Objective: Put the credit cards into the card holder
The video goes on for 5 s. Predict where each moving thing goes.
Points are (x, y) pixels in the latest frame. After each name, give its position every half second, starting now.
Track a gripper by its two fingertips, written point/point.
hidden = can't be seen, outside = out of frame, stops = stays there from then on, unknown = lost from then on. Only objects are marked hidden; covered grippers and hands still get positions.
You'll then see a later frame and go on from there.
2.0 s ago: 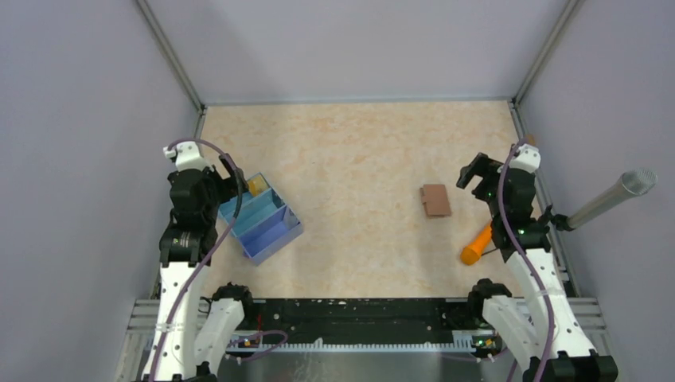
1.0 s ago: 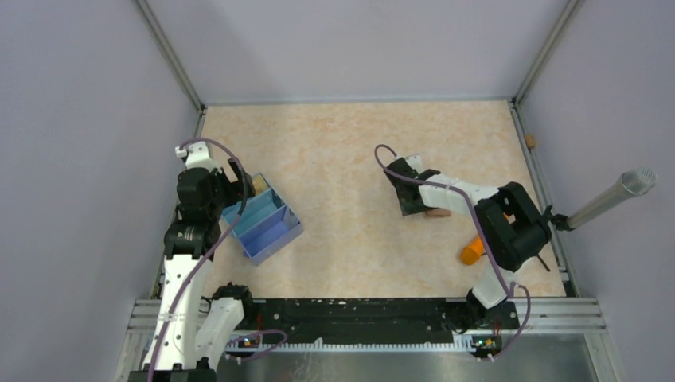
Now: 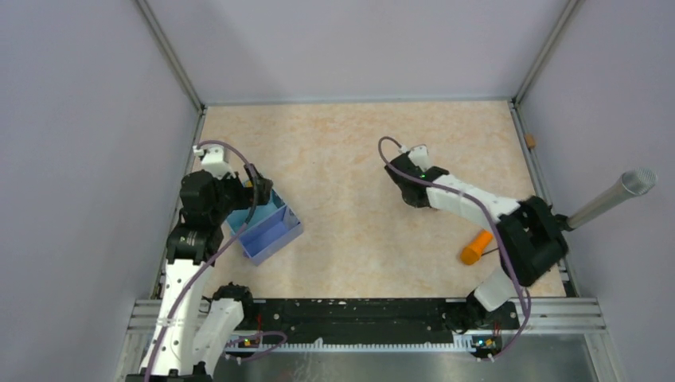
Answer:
brown card holder with blue lining: hidden (370, 172) (342, 181) (342, 187) (344, 192) (347, 218) stops
robot's left gripper: (241, 185)/(271, 182) (321, 191)/(335, 201) (335, 189)/(342, 206) (346, 197)/(346, 200) (344, 203)/(345, 203) (344, 233)/(344, 233) (344, 234)/(344, 235) (345, 235)/(345, 236) (345, 237)/(345, 238) (342, 240)/(342, 240) (342, 230)/(343, 231)
robot's right gripper: (431, 198)/(432, 198) (375, 184)/(376, 184) (359, 192)/(359, 192) (359, 197)/(359, 197) (366, 204)/(378, 190) (359, 216)/(363, 207) (362, 216)/(368, 204) (354, 224)/(356, 215) (356, 234)/(357, 226) (352, 238)/(352, 238) (356, 243)/(355, 236)

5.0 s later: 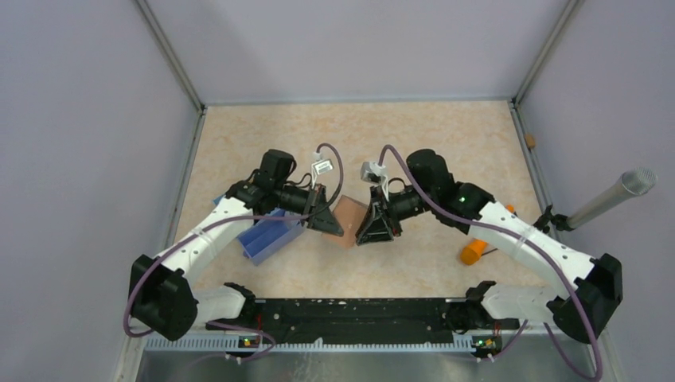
brown card holder with blue lining: (347, 221) (332, 208) (335, 211) (341, 218) (350, 227) (358, 236) (365, 244) stops
robot's left gripper: (342, 231)/(343, 231) (332, 218)/(333, 218) (338, 222)/(339, 222) (339, 225)/(340, 225) (343, 231)/(344, 231) (343, 249)/(360, 248) (354, 245)/(373, 245) (351, 244)/(370, 246) (345, 241)/(358, 243) (346, 243)/(350, 244) (351, 246)/(351, 246)
robot's right gripper: (355, 242)/(355, 237) (356, 215)/(372, 206) (351, 218)/(361, 216) (355, 217)/(363, 215) (363, 218)/(363, 218) (381, 240)/(382, 240) (382, 246)/(383, 246) (382, 246)/(383, 246) (390, 246)/(390, 246) (399, 247)/(400, 247) (391, 234)/(402, 234)

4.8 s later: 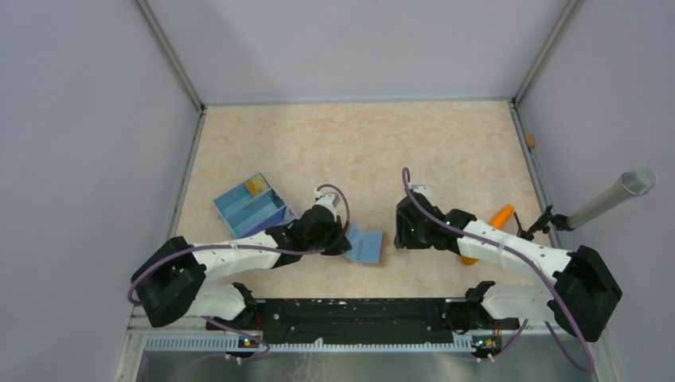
robot's left gripper: (349, 246)/(350, 246) (351, 247)/(351, 247) (338, 249)/(350, 248) (324, 238)/(346, 239) (291, 217)/(313, 214) (282, 215)/(304, 210) (282, 215)/(303, 209) (281, 218)/(301, 212) (285, 218)/(302, 209) (288, 219)/(303, 210) (291, 221)/(304, 213)
robot's right gripper: (396, 242)/(408, 241) (372, 230)/(375, 230) (372, 248)/(375, 247) (373, 248)/(376, 248) (357, 245)/(360, 245) (349, 247)/(357, 246) (352, 245)/(366, 241) (357, 244)/(372, 240) stops

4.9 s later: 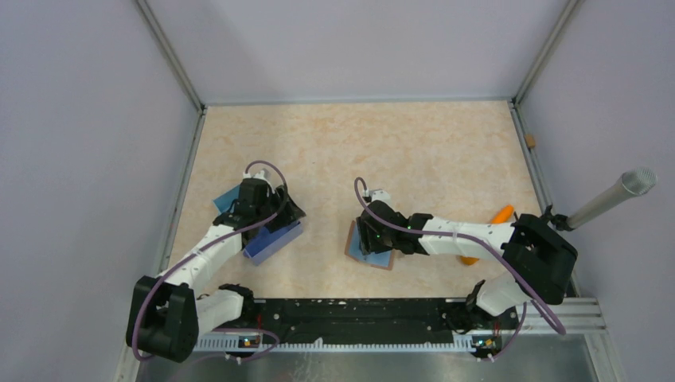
silver credit card with black stripe: hidden hidden hidden hidden hidden hidden (283, 213) (277, 212) (263, 211) (269, 203) (314, 216)
robot's left gripper: (290, 221)/(304, 213) (291, 219)/(303, 213) (293, 217)/(301, 213) (293, 216)/(299, 213) (292, 215)/(296, 213) (290, 213)/(293, 211) (284, 213)/(285, 212) (274, 214)/(274, 214) (259, 216)/(259, 216) (260, 203)/(260, 203) (307, 211)/(307, 211)
robot's right gripper: (361, 246)/(376, 243) (361, 246)/(376, 243) (361, 247)/(376, 243) (362, 247)/(376, 243) (362, 247)/(377, 244) (363, 248)/(378, 244) (363, 248)/(378, 244) (364, 248)/(379, 244) (367, 248)/(383, 244) (363, 233)/(384, 226) (357, 227)/(370, 213)

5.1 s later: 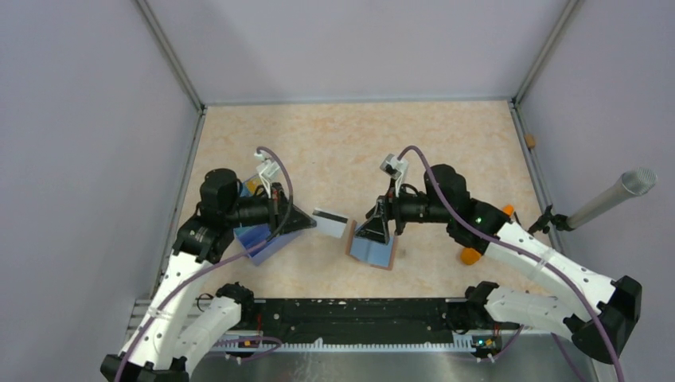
silver credit card with black stripe: (330, 223) (344, 229) (358, 236) (373, 244) (377, 247) (378, 249) (378, 252) stops
robot's left gripper: (316, 222)/(316, 222) (333, 244)/(333, 244) (338, 243)/(338, 243) (332, 226)/(351, 230) (342, 235)/(361, 237) (349, 240)/(357, 241) (351, 240)/(352, 240) stops
robot's right gripper: (355, 232)/(365, 216) (347, 240)/(348, 232) (345, 245)/(345, 245) (373, 239)/(373, 239) (381, 243)/(382, 243) (380, 245)/(381, 245) (379, 246)/(379, 246) stops

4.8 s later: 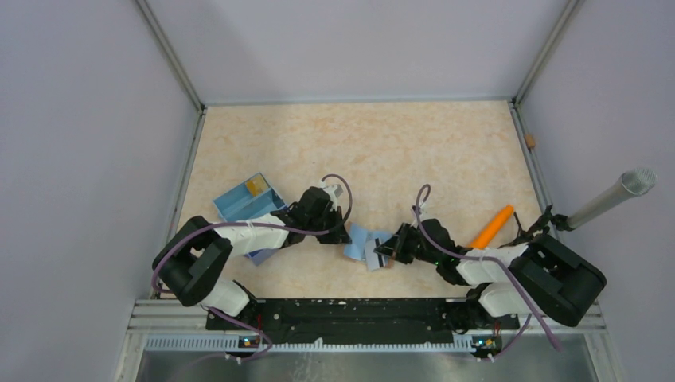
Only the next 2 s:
silver credit card with black stripe: (374, 254) (370, 247) stops
robot's right gripper: (375, 248)/(375, 249) (372, 242)/(373, 242) (369, 239)/(369, 240) (366, 241)/(367, 241) (370, 236)/(378, 239)

